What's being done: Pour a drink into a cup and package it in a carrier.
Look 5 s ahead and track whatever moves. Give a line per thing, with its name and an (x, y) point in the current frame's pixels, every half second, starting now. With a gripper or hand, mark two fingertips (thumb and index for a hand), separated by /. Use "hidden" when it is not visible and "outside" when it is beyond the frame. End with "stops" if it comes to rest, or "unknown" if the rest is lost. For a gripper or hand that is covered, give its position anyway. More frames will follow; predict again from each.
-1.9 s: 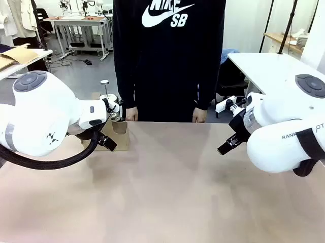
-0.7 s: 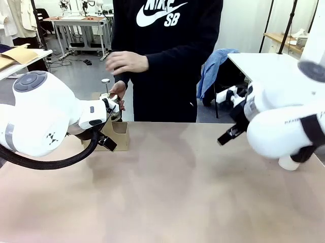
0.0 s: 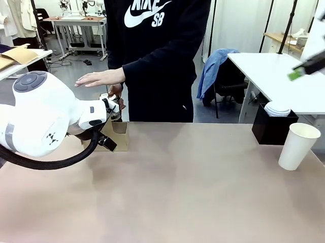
glass French press: (111, 107) (111, 107) (111, 107) (111, 107) (111, 107) (111, 107) (111, 107) (111, 107) (115, 100) (120, 89) (126, 70)
white paper cup: (298, 146) (298, 146) (298, 146) (298, 146) (298, 146) (298, 146) (297, 146) (296, 145) (295, 144) (295, 141) (296, 137)
hand on the left: (110, 94)/(115, 100) (110, 95)/(115, 100) (110, 95)/(115, 100) (110, 96)/(116, 101) (110, 96)/(116, 101) (110, 96)/(116, 101) (110, 96)/(116, 101) (110, 96)/(116, 101) (112, 88)/(116, 94) (113, 83)/(117, 90) outside
hand on the right: (91, 74)/(76, 82) (94, 77)/(78, 85) (95, 79)/(79, 88) (95, 83)/(81, 94) (95, 83)/(82, 96) (95, 82)/(85, 97) (95, 82)/(87, 98) (93, 82)/(88, 98) (102, 78)/(96, 85) (113, 68)/(106, 68) (126, 47)/(119, 45)
robot's right gripper: (288, 72)/(283, 77) outside outside outside outside (314, 138)/(319, 152) (309, 135)/(311, 147) (302, 135)/(303, 147) (291, 134)/(291, 146) (289, 135)/(289, 144) (291, 132)/(290, 141)

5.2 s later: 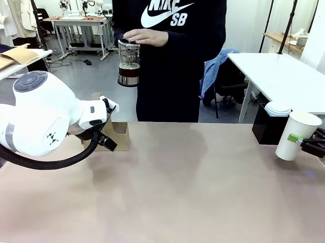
glass French press: (129, 62) (135, 63) (142, 64) (165, 69) (191, 75) (196, 79) (198, 78) (200, 78) (201, 80) (202, 81) (171, 80)
white paper cup: (297, 135) (264, 119) (231, 102) (221, 103) (217, 108) stops
hand on the left: outside outside (139, 43)/(136, 51) (160, 49)/(158, 57) (186, 57)/(185, 63) (198, 57)/(197, 65) (205, 57)/(204, 65) (209, 58)/(207, 66) (208, 57)/(202, 66) (196, 59)/(191, 69) (161, 61)/(160, 72)
hand on the right: (131, 39)/(124, 36) (139, 39)/(132, 36) (148, 39)/(141, 37) (170, 45)/(170, 45) (196, 52)/(205, 54) (204, 63)/(216, 69) (210, 63)/(221, 75) (211, 64)/(223, 76) (208, 62)/(222, 70) (197, 59)/(208, 60) (166, 57)/(171, 58)
robot's right gripper: (291, 126)/(289, 135) (258, 106)/(251, 115) (229, 93)/(219, 98) (216, 99)/(207, 104) (216, 102)/(206, 107) stops

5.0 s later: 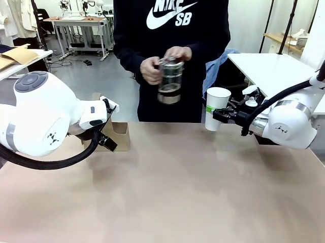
glass French press: (171, 80) (112, 101) (91, 109) stops
white plastic lid: hidden hidden hidden hidden hidden (268, 93) (218, 91) (219, 94) (219, 95) (219, 94) (220, 92)
hand on the left: (161, 61)/(160, 72) (116, 83)/(108, 86) (104, 101)/(97, 102) (126, 118)/(124, 122) (162, 112)/(163, 117) (194, 106)/(197, 117) (206, 101)/(208, 133) (207, 101)/(207, 133) (181, 108)/(178, 129) (128, 110)/(123, 112) (108, 98)/(103, 99)
hand on the right: (166, 57)/(171, 58) (137, 73)/(132, 77) (148, 74)/(144, 79) (197, 75)/(197, 83) (238, 84)/(247, 86) (258, 90)/(272, 90) (211, 87)/(212, 96) (208, 91)/(212, 102) (205, 97)/(211, 106) (201, 110)/(206, 115) (203, 117)/(207, 119)

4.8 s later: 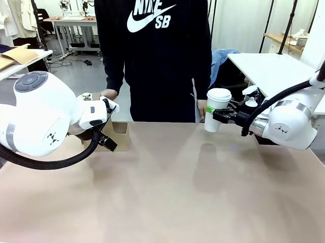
glass French press: (91, 109) (95, 107) (116, 101) (167, 94) (218, 89) (231, 65) (236, 54) (249, 53) (263, 53) (269, 55) (273, 57)
white paper cup: (216, 110) (219, 106) (228, 88) (235, 54) (232, 40) stops
white plastic lid: (219, 94) (222, 89) (232, 69) (242, 29) (239, 13) stops
hand on the left: (109, 100)/(102, 99) (107, 96)/(104, 99) (121, 85)/(120, 90) (164, 76)/(161, 82) (208, 77)/(208, 84) (220, 57)/(222, 63) outside outside outside outside outside
hand on the right: (202, 119)/(206, 120) (205, 114)/(209, 116) (208, 109)/(211, 110) (209, 106)/(212, 106) outside outside outside outside (263, 49)/(265, 55) (265, 49)/(266, 56) (268, 53)/(268, 59)
robot's left gripper: (113, 149)/(96, 138) (113, 149)/(96, 138) (113, 149)/(96, 138) (113, 149)/(96, 138) (113, 149)/(96, 138) (113, 149)/(96, 138) (113, 149)/(96, 138) (109, 133)/(90, 124) (110, 99)/(87, 94) (111, 96)/(88, 93) (105, 100)/(98, 100)
robot's right gripper: (216, 102)/(206, 108) (216, 102)/(207, 108) (226, 81)/(218, 86) (232, 41)/(227, 40) (228, 36)/(220, 34) stops

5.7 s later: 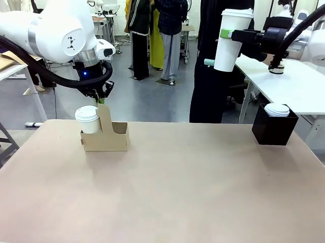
white paper cup: (231, 41) (231, 41) (231, 41) (231, 41) (231, 41) (231, 41) (231, 41) (229, 45) (216, 66) (199, 89) (190, 102)
white plastic lid: (237, 13) (237, 13) (237, 13) (237, 13) (237, 13) (237, 13) (237, 13) (235, 17) (220, 41) (202, 65) (192, 78)
brown cardboard cup carrier: (105, 131) (104, 130) (104, 129) (120, 133) (149, 153) (160, 169) stops
white lidded paper cup: (90, 125) (90, 123) (89, 120) (103, 124) (133, 144) (145, 160) stops
hand on the left: outside outside outside outside outside outside (215, 78)/(211, 84) outside outside outside (154, 102)/(151, 103)
hand on the right: (273, 57)/(272, 64) (246, 73)/(248, 77) (220, 88)/(223, 91) (220, 88)/(224, 90) (219, 87)/(223, 89) (218, 83)/(222, 85) (219, 76)/(222, 77) (217, 80)/(220, 82) (205, 86)/(208, 90) outside (204, 110)/(208, 112)
robot's left gripper: (102, 103)/(98, 102) (99, 102)/(99, 102) (100, 100)/(99, 100) (110, 95)/(109, 95) (148, 117)/(147, 117) (164, 138)/(164, 138) (167, 137)/(166, 137) (176, 133)/(153, 132) (173, 112)/(148, 112) (135, 116)/(112, 109) (116, 124)/(98, 113)
robot's right gripper: (227, 36)/(220, 34) (227, 36)/(220, 34) (227, 36)/(220, 34) (227, 35)/(220, 33) (227, 35)/(220, 33) (227, 35)/(220, 33) (227, 35)/(220, 33) (227, 35)/(220, 33) (212, 60)/(206, 60) (185, 87)/(184, 93) (183, 91)/(183, 98)

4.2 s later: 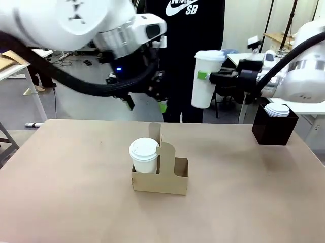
white paper cup: (206, 79) (195, 95) (190, 103) (184, 115) (178, 128) (178, 140) (178, 148) (177, 154) (177, 161) (176, 164) (176, 164)
white plastic lid: (210, 55) (197, 71) (192, 80) (185, 92) (180, 107) (179, 119) (179, 129) (179, 138) (179, 147) (177, 150) (177, 150)
hand on the left: outside (156, 99)/(153, 100) (150, 110)/(147, 111) (141, 119)/(137, 121) (134, 120)/(130, 124) (137, 121)/(134, 125) (142, 121)/(139, 125) (147, 121)/(143, 124) (151, 121)/(147, 124) stops
hand on the right: outside (204, 110)/(208, 112) outside outside (198, 117)/(202, 121) (196, 120)/(200, 123) (200, 120)/(204, 123) (204, 120)/(209, 123) (209, 120)/(213, 123) stops
robot's left gripper: (163, 109)/(135, 107) (118, 122)/(99, 112) (120, 122)/(101, 112) (99, 133)/(84, 122) (91, 143)/(81, 129) stops
robot's right gripper: (200, 72)/(196, 75) (182, 91)/(182, 98) (183, 91)/(183, 98) (174, 107)/(177, 117) (168, 117)/(173, 130) (167, 131)/(174, 145) (167, 141)/(175, 155) (167, 151)/(175, 165) (167, 154)/(176, 172) (173, 154)/(181, 173) (193, 152)/(200, 170)

